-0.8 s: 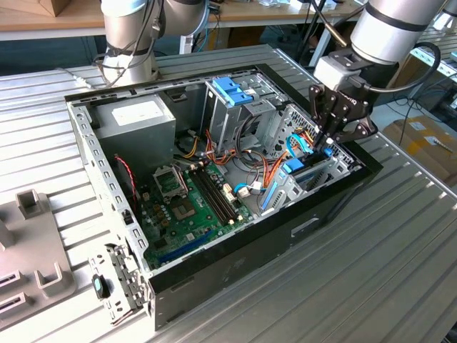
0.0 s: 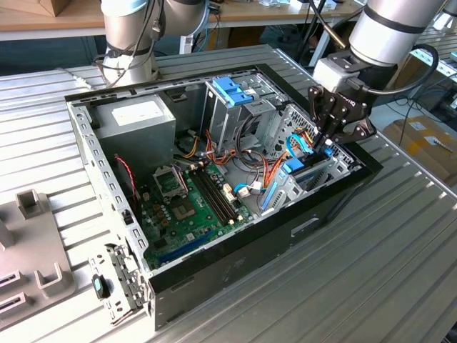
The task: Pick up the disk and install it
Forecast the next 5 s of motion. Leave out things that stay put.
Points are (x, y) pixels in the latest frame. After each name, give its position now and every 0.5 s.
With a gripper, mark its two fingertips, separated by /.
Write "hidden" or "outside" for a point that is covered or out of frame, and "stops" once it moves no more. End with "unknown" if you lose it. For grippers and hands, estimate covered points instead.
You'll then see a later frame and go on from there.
gripper: (319, 145)/(322, 147) (319, 146)/(321, 148) (318, 146)/(321, 148) (318, 147)/(320, 149) (317, 148)/(320, 150) (316, 149)/(319, 152) (316, 150)/(319, 152) (312, 146)/(322, 156) (316, 141)/(326, 150) (319, 135)/(329, 144) (313, 137)/(324, 147)

